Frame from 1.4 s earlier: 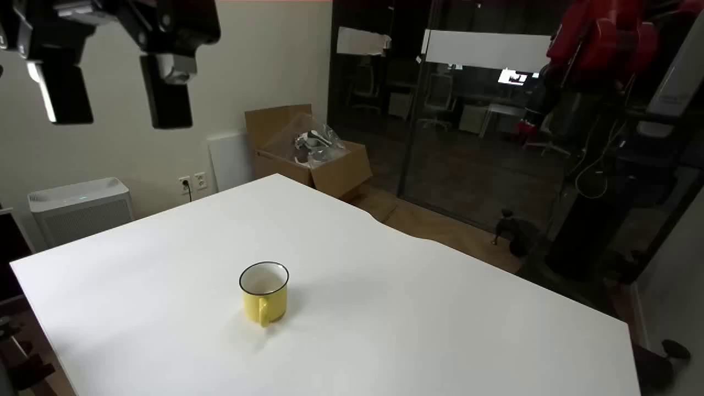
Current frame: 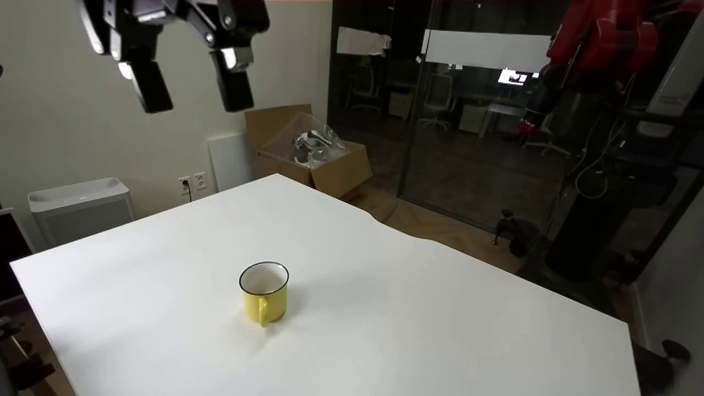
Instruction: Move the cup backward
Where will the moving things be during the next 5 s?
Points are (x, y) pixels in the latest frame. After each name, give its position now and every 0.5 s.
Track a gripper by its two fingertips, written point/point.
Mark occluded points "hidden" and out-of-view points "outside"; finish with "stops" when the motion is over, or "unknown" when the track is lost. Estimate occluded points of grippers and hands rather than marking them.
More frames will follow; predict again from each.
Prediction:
gripper: (239, 107)/(165, 108) (302, 172)/(254, 153) (278, 240)/(238, 219) (288, 235)/(246, 218) (286, 277)/(248, 257) (294, 295)/(257, 275) (300, 292)/(267, 271) (312, 295)/(280, 275) (308, 300)/(280, 284) (299, 295)/(288, 288) (294, 291)/(291, 290)

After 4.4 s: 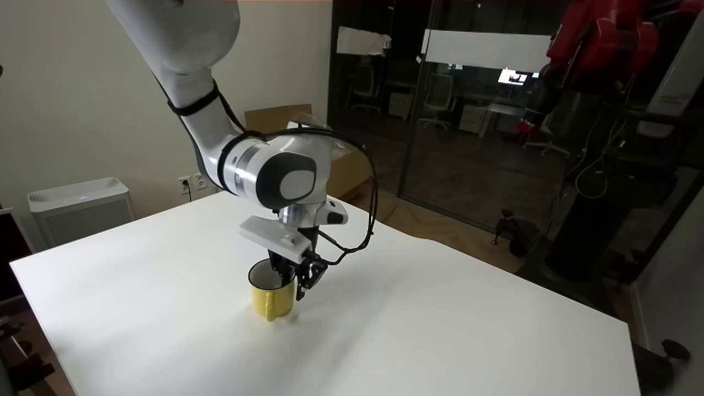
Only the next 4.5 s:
yellow mug: (272, 289) (274, 285) (279, 280) (309, 272) (340, 269) (348, 267) (352, 266) stops
gripper: (301, 296)/(286, 288) (294, 292)/(291, 290) (294, 291)/(291, 289) (326, 281)/(324, 279) (354, 285)/(352, 283) (361, 284)/(358, 281) (365, 283)/(360, 277) (372, 280)/(357, 261) (371, 246)/(351, 224) unknown

